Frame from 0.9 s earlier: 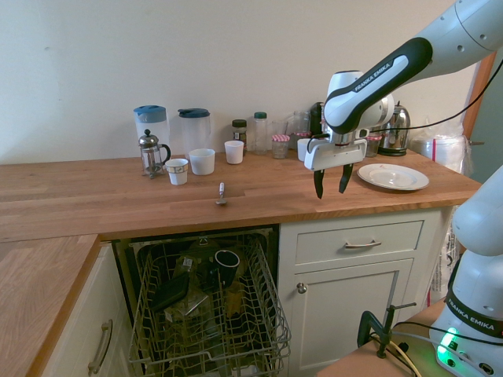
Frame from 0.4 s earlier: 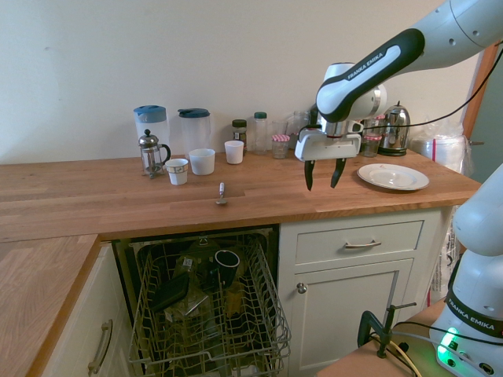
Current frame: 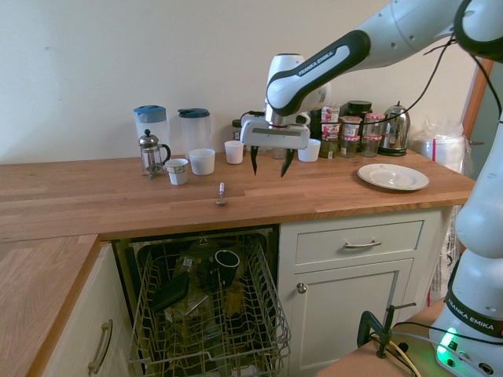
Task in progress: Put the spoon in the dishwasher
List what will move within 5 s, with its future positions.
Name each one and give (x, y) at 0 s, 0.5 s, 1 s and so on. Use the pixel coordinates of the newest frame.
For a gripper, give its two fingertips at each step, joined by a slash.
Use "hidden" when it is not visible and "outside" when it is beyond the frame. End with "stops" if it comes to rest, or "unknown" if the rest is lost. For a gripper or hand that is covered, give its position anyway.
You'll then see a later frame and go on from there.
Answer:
metal spoon with white handle: (222, 194) (222, 194) (222, 194) (222, 194) (222, 194) (223, 194) (222, 187) (223, 186) (232, 211) (237, 246) (247, 295)
robot gripper with black fingers: (255, 175)/(281, 177) (213, 186)/(239, 188) (206, 195)/(231, 196) (208, 196)/(231, 198) (210, 198)/(230, 199) (220, 197)/(228, 198) (221, 189)/(225, 189) (222, 188)/(225, 188) (232, 215)/(235, 215) (236, 249)/(239, 249) (244, 293)/(248, 293)

